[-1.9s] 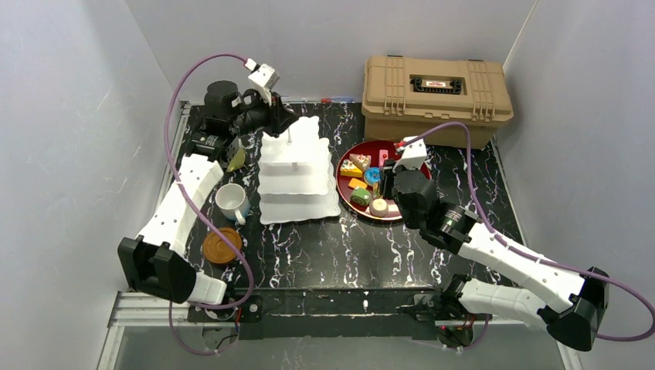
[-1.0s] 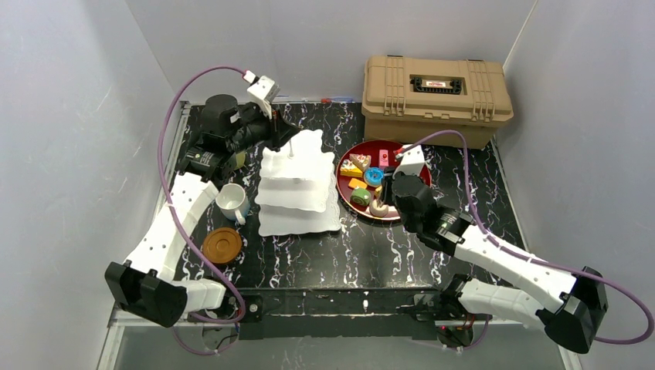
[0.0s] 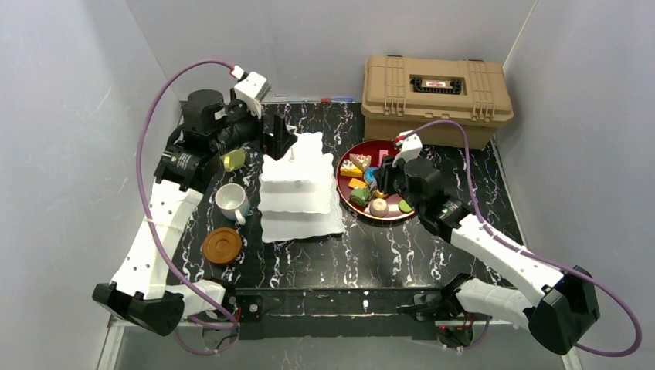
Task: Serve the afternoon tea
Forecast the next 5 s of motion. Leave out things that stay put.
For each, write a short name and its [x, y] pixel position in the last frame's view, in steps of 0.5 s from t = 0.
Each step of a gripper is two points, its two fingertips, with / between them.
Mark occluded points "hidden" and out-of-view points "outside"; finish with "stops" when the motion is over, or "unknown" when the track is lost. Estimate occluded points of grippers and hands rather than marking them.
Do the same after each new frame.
green cake roll: [359, 196] [357, 196] [356, 195] [357, 195] [357, 194] [358, 195] [359, 189] [338, 218] [319, 227] [302, 228] [286, 228]
robot's left gripper: [269, 119]/[297, 136] [261, 116]/[290, 133] [261, 116]/[290, 132] [260, 115]/[290, 131] [259, 112]/[289, 129] [259, 112]/[289, 129] [258, 112]/[288, 129] [259, 112]/[289, 129] [258, 112]/[288, 129] [258, 115]/[288, 132] [259, 118]/[289, 135]
robot's right gripper: [374, 171]/[382, 169] [368, 168]/[376, 165] [366, 169]/[378, 164] [361, 168]/[373, 163] [356, 166]/[367, 161] [362, 173]/[372, 168] [371, 164]/[382, 160] [339, 199]/[349, 192] [303, 226]/[312, 217] [286, 219]/[297, 210] [277, 220]/[287, 212]

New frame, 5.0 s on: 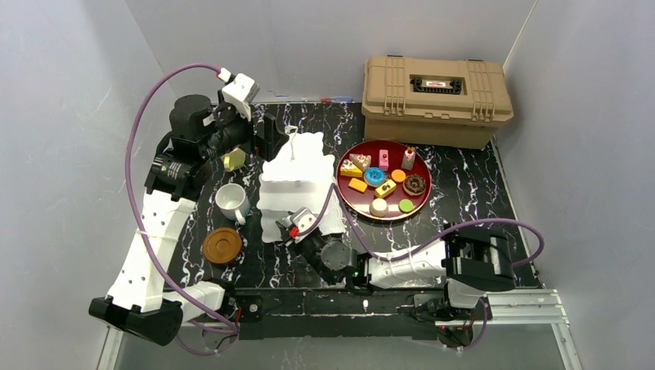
robot's right gripper: [277, 220]/[287, 212] [273, 220]/[284, 212] [273, 222]/[287, 211] [284, 212]/[294, 206] [345, 188]/[357, 184] [393, 157]/[404, 157] [407, 145]/[418, 146] [395, 145]/[406, 146] [390, 146]/[403, 147] [387, 149]/[402, 149] [386, 150]/[401, 152]

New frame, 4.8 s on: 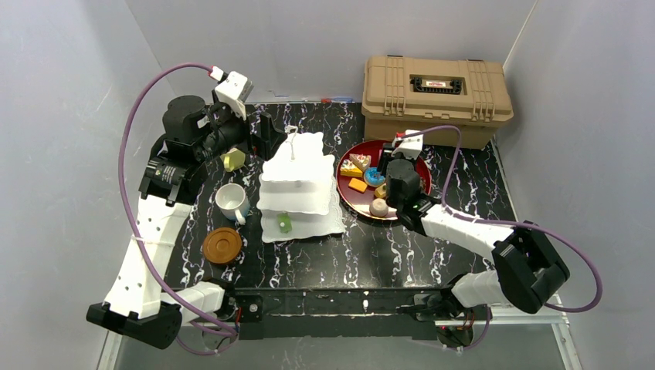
robot's right gripper: [387, 149]/[402, 151] [391, 153]/[406, 156] [392, 157]/[406, 160] [381, 148]/[394, 149] [377, 150]/[389, 149] [386, 156]/[397, 158] [388, 154]/[399, 157] [391, 153]/[403, 156] [392, 158]/[404, 161] [394, 161]/[405, 163] [393, 150]/[405, 151]

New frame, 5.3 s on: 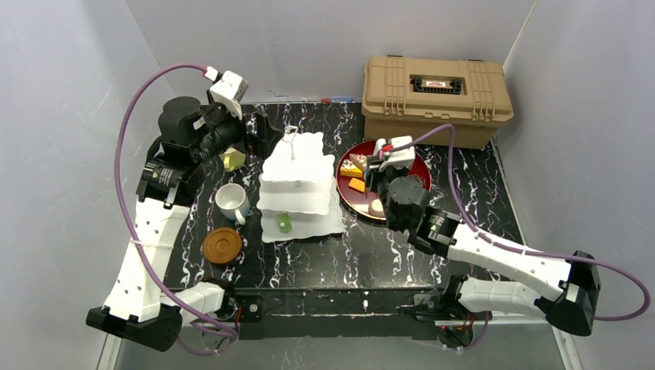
robot's right gripper: [369, 157]/[381, 155] [383, 156]/[396, 155] [394, 156]/[405, 156] [394, 156]/[406, 156] [401, 156]/[412, 157] [399, 155]/[413, 156] [396, 157]/[410, 159] [398, 159]/[410, 160] [397, 159]/[408, 160] [397, 155]/[408, 156] [398, 164]/[409, 164]

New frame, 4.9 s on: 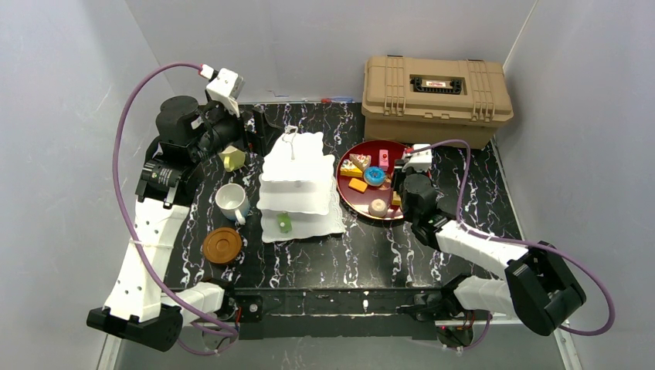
yellow rectangular layer cake: [396, 198] [397, 198] [397, 198] [397, 198] [396, 196] [391, 190] [377, 191] [356, 214] [331, 232] [313, 231] [311, 229]
robot's right gripper: [398, 164]/[409, 164] [400, 166]/[411, 166] [401, 167]/[412, 167] [401, 167]/[412, 168] [400, 167]/[411, 167] [398, 161]/[409, 160] [384, 159]/[395, 157] [358, 184]/[368, 180] [328, 202]/[339, 197] [305, 201]/[315, 195] [304, 202]/[314, 196]

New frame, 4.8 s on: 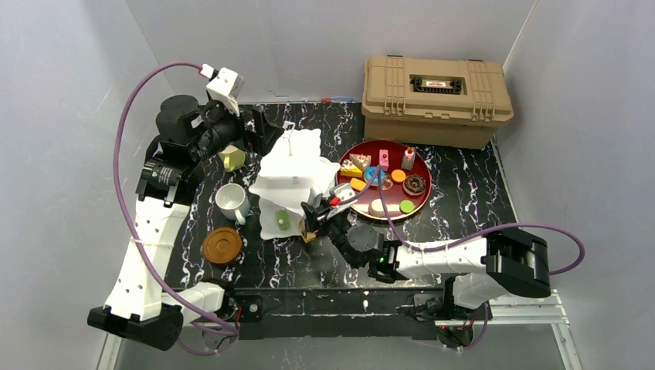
yellow rectangular layer cake: [307, 231] [319, 226] [330, 220] [325, 227] [313, 226] [308, 225] stops
robot's right gripper: [303, 201]/[313, 196] [318, 200]/[329, 196] [332, 194]/[343, 191] [332, 201]/[343, 198] [309, 202]/[320, 198] [303, 203]/[314, 199] [302, 204]/[317, 198] [323, 196]/[336, 192] [372, 178]/[384, 178] [382, 170]/[395, 170] [379, 170]/[394, 170]

